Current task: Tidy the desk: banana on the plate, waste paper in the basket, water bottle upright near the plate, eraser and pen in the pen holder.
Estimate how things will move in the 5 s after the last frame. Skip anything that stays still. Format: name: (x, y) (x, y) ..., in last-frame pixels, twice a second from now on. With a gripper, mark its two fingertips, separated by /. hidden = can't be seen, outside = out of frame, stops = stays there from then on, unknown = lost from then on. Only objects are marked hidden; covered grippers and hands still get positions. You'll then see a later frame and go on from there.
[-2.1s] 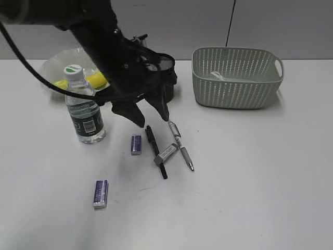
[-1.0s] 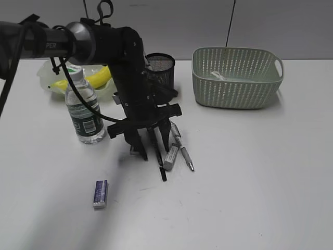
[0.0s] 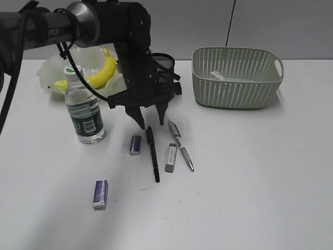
black pen: (153, 154) (153, 154) (154, 145) (159, 109) (162, 62) (161, 25) (163, 49) (159, 59) (157, 72) stops
robot's left gripper: (144, 127)/(159, 124) (146, 139)/(160, 136) (148, 139)/(153, 138) (154, 124)/(160, 123) (150, 31)/(156, 31) outside (161, 22)/(166, 21) (158, 29)/(163, 29) (152, 31)/(165, 31) outside outside

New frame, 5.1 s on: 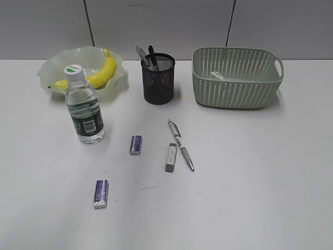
silver pen: (181, 145) (181, 145) (181, 145) (181, 145) (181, 145) (181, 145) (181, 145) (180, 145) (179, 135) (165, 77) (154, 21)
robot's left gripper: outside outside/(9, 28) outside stops
robot's right gripper: outside outside outside outside (313, 103)/outside (220, 103)/(236, 95) (191, 143)/(207, 137) (183, 160)/(197, 154) (189, 158)/(193, 157) (171, 93)/(176, 92) (152, 28)/(156, 27)

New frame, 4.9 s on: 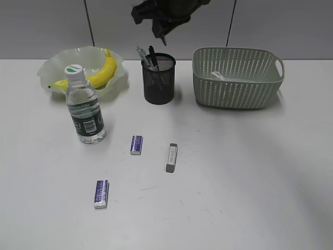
silver pen: (155, 20) (150, 27) (154, 40) (158, 53) (162, 65) (163, 70) stops
robot's right gripper: (156, 33)/(161, 32) (153, 43)/(157, 41) (158, 62)/(162, 61) (158, 65)/(168, 62) (157, 63)/(172, 59) (163, 38)/(180, 33) (183, 37)/(203, 31) (181, 39)/(203, 34) (270, 126)/(294, 115) outside outside

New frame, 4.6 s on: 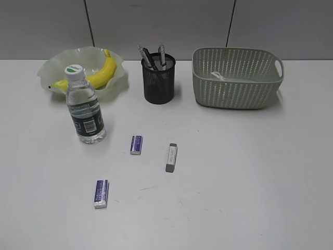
large purple eraser: (101, 194) (101, 194) (101, 194) (101, 194) (101, 194) (101, 194) (101, 194) (101, 194) (101, 194) (101, 188) (130, 97)
robot's left gripper: outside outside outside (60, 144)/(76, 143) (74, 182)/(100, 178) (84, 192)/(108, 187) (88, 188)/(108, 185) (91, 186)/(111, 185) (90, 187)/(110, 187) (95, 187)/(105, 187) (125, 94)/(135, 93)

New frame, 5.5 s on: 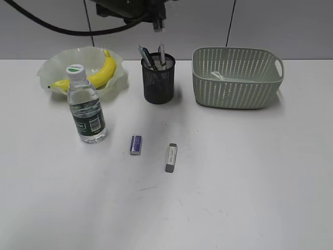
robot's left gripper: (154, 17)/(163, 15) (153, 49)/(161, 48) (151, 44)/(164, 44) outside outside outside stops
robot's right gripper: outside outside outside outside outside outside (318, 137)/outside (171, 97)/(191, 91) (122, 112)/(142, 108) (121, 135)/(140, 132) (125, 144)/(141, 141)

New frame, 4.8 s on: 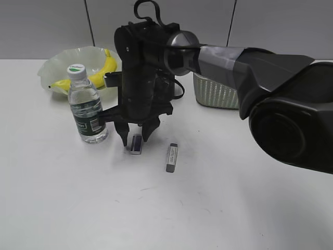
small purple eraser: (136, 145) (137, 145) (135, 123) (145, 97) (155, 72) (160, 62) (159, 69) stops
robot's right gripper: (123, 141)/(142, 138) (128, 146)/(140, 144) (129, 126)/(138, 124) (157, 59)/(167, 57) (158, 36)/(166, 35) (153, 56)/(161, 55) (156, 56)/(175, 53) (167, 18)/(190, 13) (263, 42)/(293, 32) outside outside

